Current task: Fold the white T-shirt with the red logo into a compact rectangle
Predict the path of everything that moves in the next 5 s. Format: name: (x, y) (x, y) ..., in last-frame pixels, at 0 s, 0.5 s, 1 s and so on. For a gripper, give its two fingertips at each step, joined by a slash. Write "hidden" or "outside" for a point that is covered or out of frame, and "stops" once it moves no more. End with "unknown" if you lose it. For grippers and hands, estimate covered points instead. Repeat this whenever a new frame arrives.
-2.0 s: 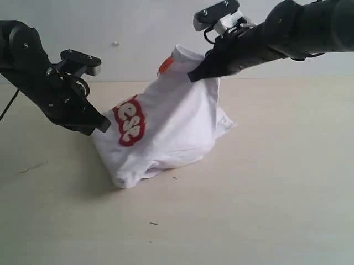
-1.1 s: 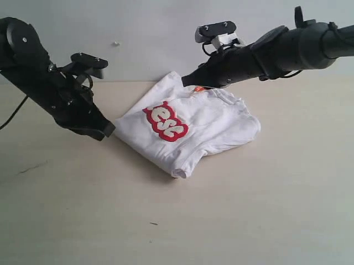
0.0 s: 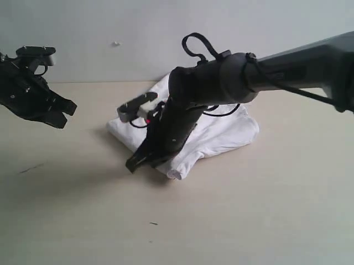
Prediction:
white T-shirt with red logo: (185, 125) (187, 134) (204, 160) (204, 160) (204, 160) (203, 157) (179, 145) (149, 135) (143, 135) (138, 136) (113, 141)
robot's left gripper: (64, 125)/(65, 125) (65, 126)/(65, 126) (93, 120)/(93, 120) (160, 130)/(178, 126) (173, 146)/(193, 145) (186, 157)/(189, 157) (171, 107)/(174, 107) (104, 136)/(112, 135) (71, 140)/(95, 138) (114, 145)/(133, 150) (77, 176)/(79, 179)
robot's right gripper: (150, 164)/(150, 164) (172, 171)/(172, 171) (274, 146)/(274, 146) (263, 111)/(278, 107) (259, 105)/(273, 104) (259, 105)/(273, 104) (261, 113)/(275, 111) (260, 111)/(274, 109) (260, 113)/(273, 111) (249, 111)/(263, 109) (249, 111)/(263, 110)

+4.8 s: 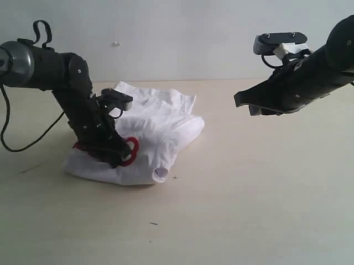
white T-shirt with red logo: (137, 136) (79, 149) (80, 176) (81, 200) (80, 200) (80, 200) (80, 200) (88, 193) (96, 187) (98, 187) (96, 193)
robot's left gripper: (105, 165)/(117, 173) (31, 169)/(32, 170) (102, 118)/(102, 118) (85, 215)/(85, 216) (45, 118)/(45, 118) (47, 114)/(48, 114) (48, 117)/(48, 117) (48, 119)/(49, 119) (48, 119)/(49, 119) (67, 165)/(67, 165) (54, 191)/(54, 191)
robot's right gripper: (249, 111)/(263, 110) (249, 111)/(263, 109) (249, 109)/(263, 108) (242, 111)/(256, 110) (147, 167)/(169, 164) (113, 193)/(140, 190) (113, 188)/(124, 187) (119, 140)/(121, 140) (130, 113)/(132, 112) (146, 153)/(167, 144) (126, 118)/(153, 112)

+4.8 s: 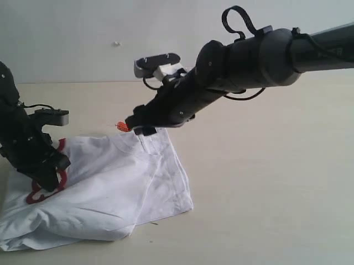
white T-shirt with red logo: (97, 189) (93, 198) (90, 204) (89, 205) (95, 195) (148, 168) (160, 163) (160, 163) (158, 166) (154, 172) (151, 176)
robot's left gripper: (54, 190)/(54, 190) (62, 176)/(62, 176) (47, 254)/(47, 255) (43, 161)/(43, 161) (43, 158)/(44, 158) (44, 154)/(44, 155) (85, 158)/(85, 158) (96, 231)/(97, 231) (104, 175)/(104, 176) (84, 231)/(84, 231) (105, 221)/(105, 221)
robot's right gripper: (133, 130)/(162, 120) (136, 135)/(140, 134) (139, 142)/(139, 142) (118, 158)/(141, 150) (117, 149)/(119, 148) (196, 110)/(199, 107) (199, 126)/(214, 112) (195, 125)/(203, 119) (192, 129)/(198, 125) (190, 128)/(190, 128) (186, 137)/(186, 136)

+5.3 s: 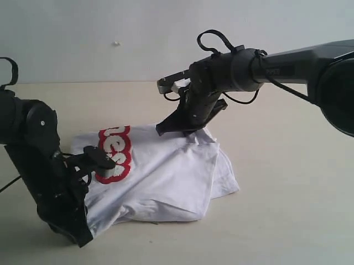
white T-shirt with red logo: (150, 176) (151, 173) (153, 170) (153, 169) (148, 167) (135, 163) (129, 161) stops
robot's left gripper: (82, 240)/(82, 240) (109, 149)/(109, 150) (110, 128)/(111, 128) (90, 232)/(90, 232) (112, 128)/(113, 128) (83, 162)/(83, 162) (83, 109)/(84, 109) (12, 46)/(12, 46) outside outside outside
robot's right gripper: (185, 133)/(185, 133) (182, 119)/(182, 119) (186, 134)/(186, 133) (186, 133)/(186, 133) (196, 124)/(196, 124) (197, 110)/(197, 110) (192, 65)/(192, 65) (244, 20)/(244, 20) outside outside outside

